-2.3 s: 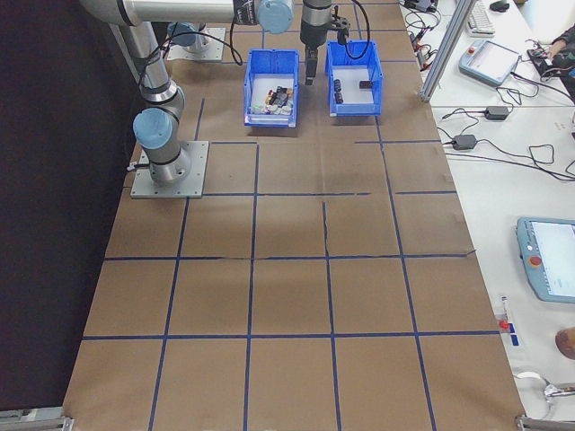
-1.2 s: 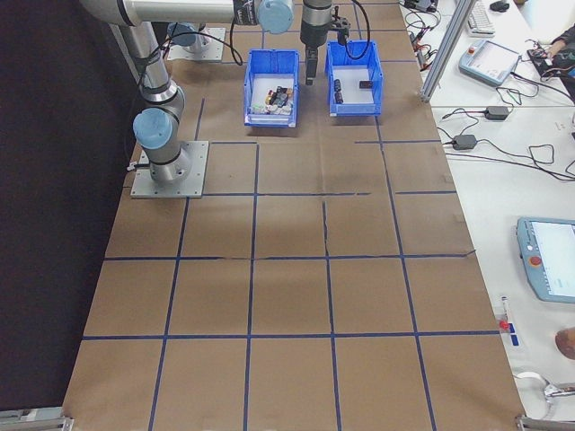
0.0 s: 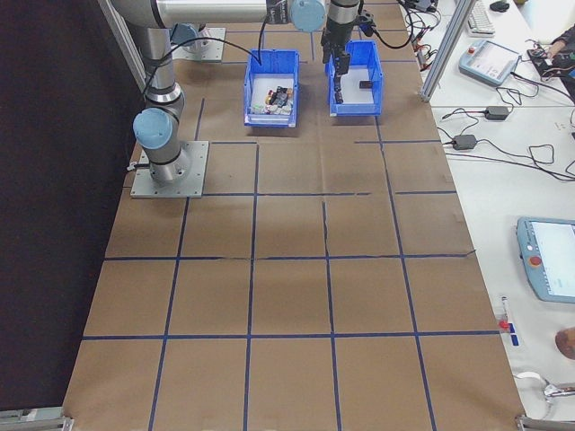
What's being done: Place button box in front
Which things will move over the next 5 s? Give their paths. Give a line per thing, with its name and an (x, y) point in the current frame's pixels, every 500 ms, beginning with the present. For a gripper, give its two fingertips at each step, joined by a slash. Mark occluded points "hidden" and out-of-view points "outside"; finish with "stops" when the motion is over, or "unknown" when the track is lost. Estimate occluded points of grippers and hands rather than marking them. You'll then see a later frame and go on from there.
blue bin with colorful buttons: (271, 88) (271, 88) (271, 88) (271, 88) (271, 88) (271, 88) (271, 88) (271, 88) (271, 88) (277, 77) (285, 64)
blue bin with dark cylinders: (354, 78) (354, 78) (354, 78) (354, 78) (354, 78) (354, 78) (354, 78) (354, 78) (356, 79) (368, 85) (380, 93)
right gripper: (343, 74)/(326, 64) (353, 64)/(329, 58) (362, 55)/(332, 53) (359, 53)/(330, 52) (355, 50)/(328, 50) (347, 57)/(322, 57) (342, 63)/(321, 63) (340, 66)/(324, 66) (337, 66)/(329, 66) (346, 71)/(340, 71) (357, 79)/(352, 79)
left gripper: outside outside outside outside (243, 46)/(269, 46) (240, 53)/(266, 53) (238, 62)/(262, 62) (237, 70)/(259, 70) (245, 72)/(254, 72) (255, 59)/(260, 59) (264, 44)/(270, 44)

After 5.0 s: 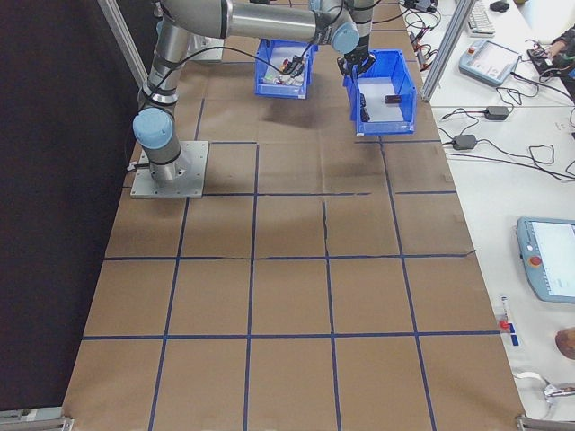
blue bin with colorful buttons: (285, 65) (302, 50) (320, 36) (334, 34) (342, 52) (350, 70) (354, 81) stops
blue bin with dark cylinders: (381, 92) (366, 113) (350, 133) (339, 146) (333, 148) (328, 151) (323, 151) (318, 148) (314, 146) (299, 142) (292, 129)
right gripper: (358, 78)/(352, 78) (340, 97)/(334, 97) (322, 116)/(317, 116) (309, 129)/(303, 129) (303, 131)/(298, 131) (298, 133)/(292, 133) (293, 134)/(287, 134) (288, 132)/(283, 132) (284, 130)/(279, 130) (270, 125)/(265, 125) (265, 112)/(260, 112)
left gripper: (264, 44)/(270, 44) outside outside outside outside outside (327, 56)/(335, 56) (318, 41)/(334, 41) (310, 27)/(333, 27) (296, 9)/(319, 10) outside

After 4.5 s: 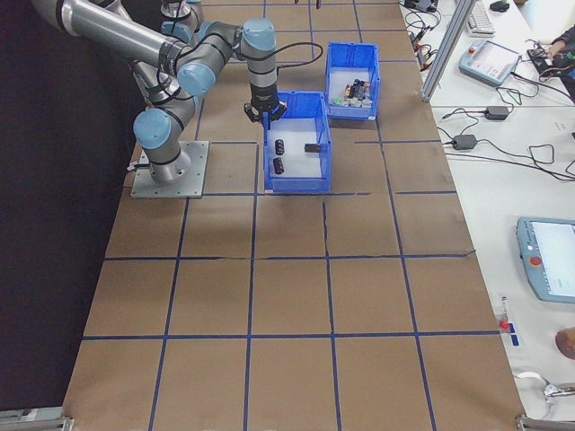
blue bin with dark cylinders: (297, 142) (292, 128) (286, 114) (280, 100) (278, 99) stops
right gripper: (269, 125)/(263, 125) (265, 111)/(259, 111) (261, 98)/(255, 98) (257, 85)/(251, 85) (259, 83)/(249, 83) (261, 81)/(247, 81) (265, 77)/(246, 78) (280, 64)/(255, 65) (295, 74)/(278, 68) (311, 84)/(301, 72) (321, 90)/(316, 75)

